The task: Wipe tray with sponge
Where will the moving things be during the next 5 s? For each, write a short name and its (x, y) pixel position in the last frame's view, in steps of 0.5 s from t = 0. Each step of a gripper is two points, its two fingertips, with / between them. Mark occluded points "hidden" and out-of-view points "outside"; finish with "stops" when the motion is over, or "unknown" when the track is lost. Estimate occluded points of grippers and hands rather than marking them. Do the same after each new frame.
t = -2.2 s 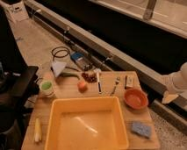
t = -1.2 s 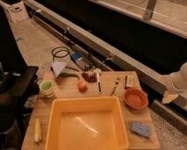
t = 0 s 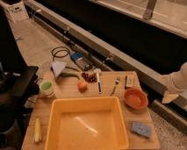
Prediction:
blue sponge: (141, 129) (141, 129) (141, 129) (141, 129) (141, 129) (141, 129) (141, 129) (141, 129) (142, 126) (143, 120) (144, 110)
robot's right gripper: (164, 101)/(159, 78) (165, 105)/(158, 82) (166, 120)/(157, 97) (166, 121)/(156, 98) (162, 134)/(153, 109) (151, 136)/(144, 113) (147, 134)/(142, 112) (147, 135)/(143, 114) (146, 131)/(144, 120) (148, 123)/(147, 121) (151, 111)/(151, 109)

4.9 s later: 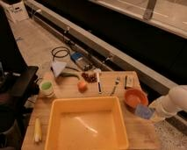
blue sponge: (145, 112) (139, 101) (120, 102) (110, 105) (109, 105) (92, 105) (80, 112) (77, 117) (78, 119) (83, 125) (86, 131)
robot's right gripper: (151, 114)/(151, 112) (146, 102)/(145, 101) (122, 102)/(122, 100) (115, 104)/(114, 102) (115, 103)/(114, 102) (99, 101)/(98, 100) (82, 109)/(81, 108) (82, 112)/(81, 111) (83, 112)/(82, 111) (88, 122)/(87, 120) (90, 128)/(90, 126)

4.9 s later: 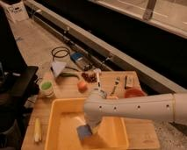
blue sponge: (86, 131) (86, 131) (88, 130) (85, 128) (85, 127) (86, 125) (87, 123) (83, 128) (90, 129) (89, 129) (83, 128)
robot's right gripper: (91, 128)/(90, 126) (90, 127)/(90, 126) (93, 127)/(92, 126) (91, 124)/(90, 123) (84, 127)/(83, 126) (91, 128)/(90, 126) (91, 120)/(91, 119) (86, 125)/(85, 124) (94, 128)/(94, 127) (97, 123)/(97, 122) (88, 124)/(87, 123)

